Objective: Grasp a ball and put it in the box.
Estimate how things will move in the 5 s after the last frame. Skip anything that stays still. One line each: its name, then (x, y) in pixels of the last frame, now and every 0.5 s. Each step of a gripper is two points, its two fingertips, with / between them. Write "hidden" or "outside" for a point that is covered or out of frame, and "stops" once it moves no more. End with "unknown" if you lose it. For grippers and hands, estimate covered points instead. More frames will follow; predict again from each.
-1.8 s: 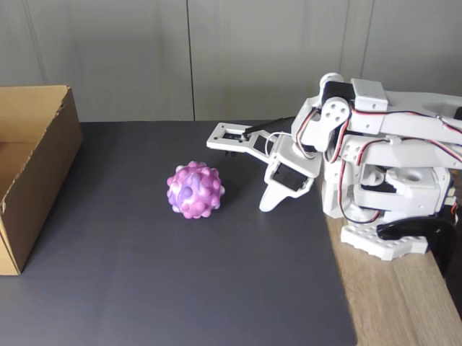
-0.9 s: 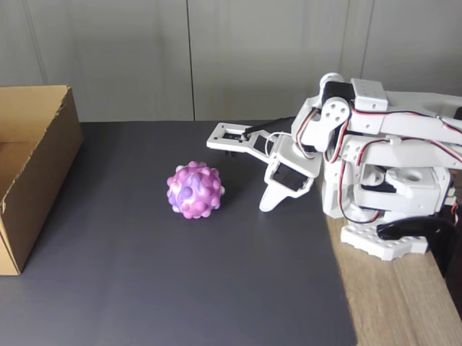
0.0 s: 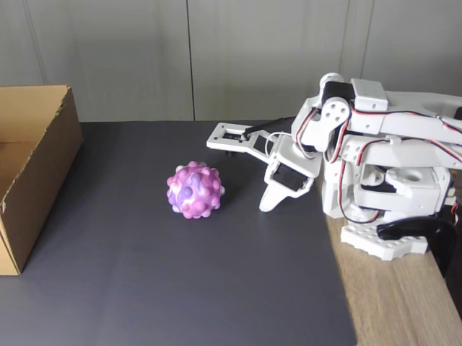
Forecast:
gripper: (171, 113)/(171, 114) (171, 113)/(171, 114) (171, 113)/(171, 114) (171, 113)/(171, 114) (171, 114)/(171, 114) (171, 114)/(171, 114) (170, 112)/(171, 113) (163, 64)/(163, 65) (101, 9)/(101, 9) (93, 12)/(97, 31) (106, 39)/(116, 81)

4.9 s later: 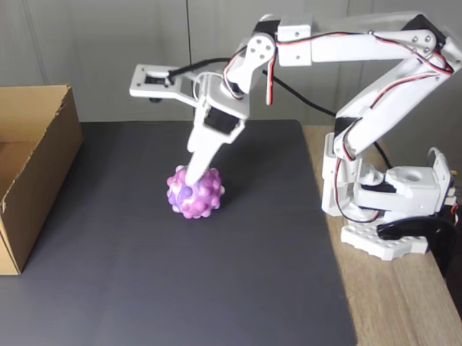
pink and purple bumpy ball: (196, 190) (196, 190) (196, 190) (195, 190) (192, 189) (189, 177) (162, 136) (97, 80) (31, 50) (6, 56) hidden
gripper: (102, 31)/(111, 71) (112, 42)/(123, 95) (109, 55)/(122, 112) (106, 73)/(120, 127) (101, 78)/(110, 112) (101, 67)/(107, 95) outside/(99, 28) outside outside outside outside

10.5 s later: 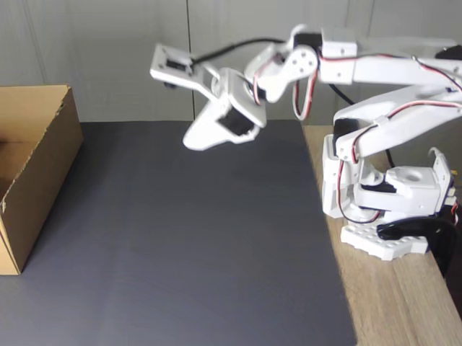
gripper: outside (147, 52)/(147, 52) (164, 65)/(164, 65) (165, 106)/(165, 106) (166, 124)/(166, 124) stops

